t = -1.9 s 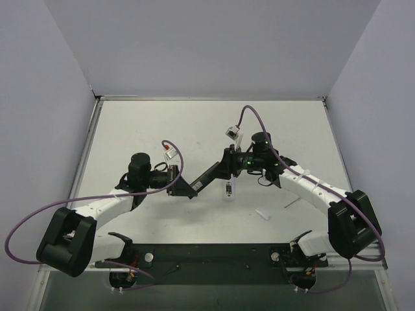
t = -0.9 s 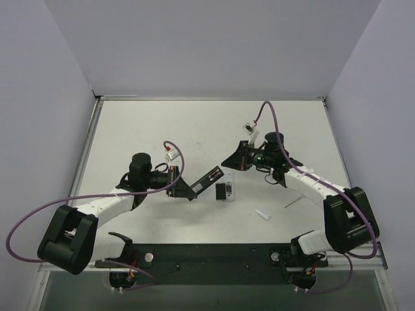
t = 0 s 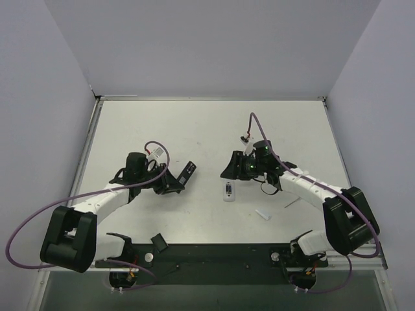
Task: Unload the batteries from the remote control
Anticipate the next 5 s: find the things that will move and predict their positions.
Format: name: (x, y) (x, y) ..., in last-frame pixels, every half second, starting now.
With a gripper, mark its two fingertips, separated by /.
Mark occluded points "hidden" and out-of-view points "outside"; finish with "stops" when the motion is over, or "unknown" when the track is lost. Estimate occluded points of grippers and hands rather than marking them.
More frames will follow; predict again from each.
black remote control: (185, 175) (150, 151) (121, 143) (108, 139) (103, 140) (105, 139) (121, 142) (164, 160) (186, 174) (189, 181) (189, 183)
black battery cover: (160, 242) (160, 242) (160, 242) (160, 242) (160, 242) (165, 238) (188, 224) (211, 219) (220, 219) stops
small battery: (189, 168) (149, 142) (117, 135) (103, 132) (97, 132) (100, 132) (117, 134) (164, 152) (186, 165) (188, 171) (187, 172)
robot's left gripper: (182, 189)/(184, 187) (153, 165)/(156, 163) (127, 155)/(130, 153) (116, 150)/(118, 147) (111, 149)/(112, 146) (113, 150)/(115, 147) (121, 151)/(123, 148) (172, 173)/(174, 171) (188, 187)/(191, 185) (187, 197)/(194, 191) (173, 183)/(190, 176)
robot's right gripper: (222, 176)/(227, 176) (186, 204)/(192, 202) (169, 226)/(175, 222) (158, 237)/(164, 232) (161, 237)/(165, 234) (166, 232)/(166, 232) (191, 217)/(191, 217) (218, 211)/(218, 211) (225, 213)/(225, 213) (222, 203)/(228, 202) (240, 179)/(254, 182)

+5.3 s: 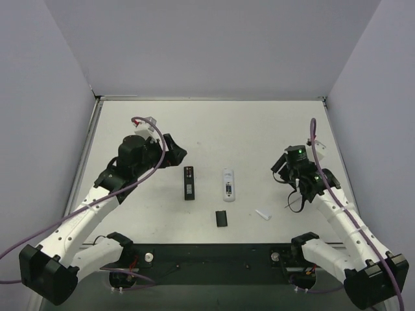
thin clear-handled screwdriver: (299, 199) (299, 199) (299, 199) (298, 197) (290, 189) (252, 176) (217, 180) (209, 177) (207, 173) (206, 171) (203, 169)
robot's left gripper: (167, 153)/(186, 152) (171, 162)/(188, 163) (174, 165)/(188, 166) (175, 166)/(189, 167) (177, 166)/(189, 167) (188, 169)/(196, 170) (202, 175)/(205, 176) (205, 175)/(207, 176) (207, 177)/(208, 178) (207, 177)/(207, 177) (201, 177)/(201, 177)
robot's right gripper: (277, 168)/(289, 177) (305, 184)/(311, 192) (311, 189)/(314, 196) (309, 191)/(310, 192) (306, 183)/(307, 184) (251, 153)/(251, 153) (218, 160)/(218, 160) (211, 159)/(211, 158) (211, 152)/(211, 152) (209, 153)/(215, 154) (211, 148)/(219, 151)

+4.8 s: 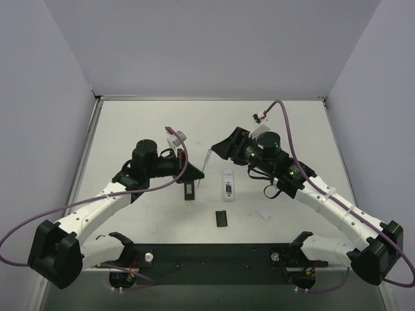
thin clear-handled screwdriver: (204, 168) (202, 170) (201, 172) (203, 168) (203, 161) (198, 157) (194, 157) (192, 159) (193, 160) (199, 161) (202, 161)
robot's left gripper: (204, 175)/(204, 175) (200, 179)/(200, 179) (200, 180)/(200, 180) (192, 174)/(200, 177) (178, 167)/(184, 164) (179, 172)/(182, 170) (181, 174)/(184, 173) stops
robot's right gripper: (213, 148)/(222, 150) (208, 156)/(215, 158) (205, 157)/(208, 159) (210, 161)/(211, 161) (205, 143)/(206, 143) (200, 144)/(201, 143) (194, 149)/(195, 148) (193, 151)/(193, 151) (191, 154)/(192, 154) (203, 153)/(204, 153) (207, 154)/(208, 154)

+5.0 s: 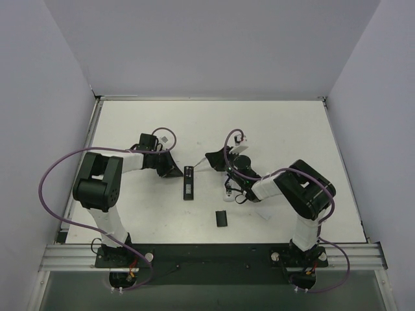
small battery: (187, 172) (187, 172) (187, 172) (187, 172) (187, 172) (187, 172) (187, 172) (187, 172) (187, 172) (186, 171) (179, 170)
robot's left gripper: (182, 175)/(183, 174) (180, 174)/(182, 173) (182, 173)/(184, 172) (183, 175)/(184, 174) (183, 175)/(185, 174) (173, 172)/(175, 171) (175, 173)/(176, 172) (179, 174)/(180, 173) (183, 177)/(184, 176) (182, 177)/(184, 176) (172, 174)/(176, 172)

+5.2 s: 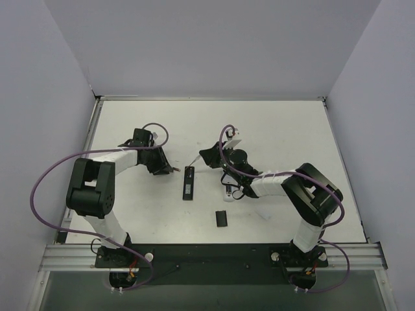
robot's left gripper: (168, 173)/(173, 170) (172, 167)/(175, 165) (183, 176)/(186, 175) (183, 181)/(187, 179) (187, 181)/(191, 179) (188, 185)/(191, 184) (186, 170)/(190, 169) (186, 176)/(190, 175) stops

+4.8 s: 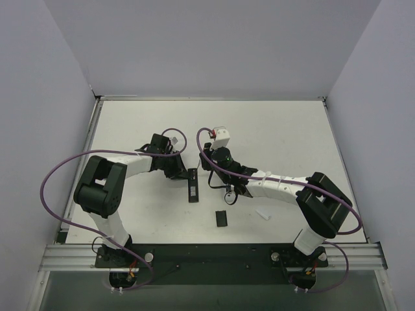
robot's right gripper: (201, 154)/(202, 153) (201, 154)/(202, 153) (201, 154)/(202, 154) (199, 155)/(200, 155) (200, 155)/(201, 155) (200, 156)/(201, 156) (211, 154)/(212, 154) (214, 155)/(215, 155) (210, 154)/(211, 154) (197, 159)/(199, 158) (202, 159)/(203, 158)

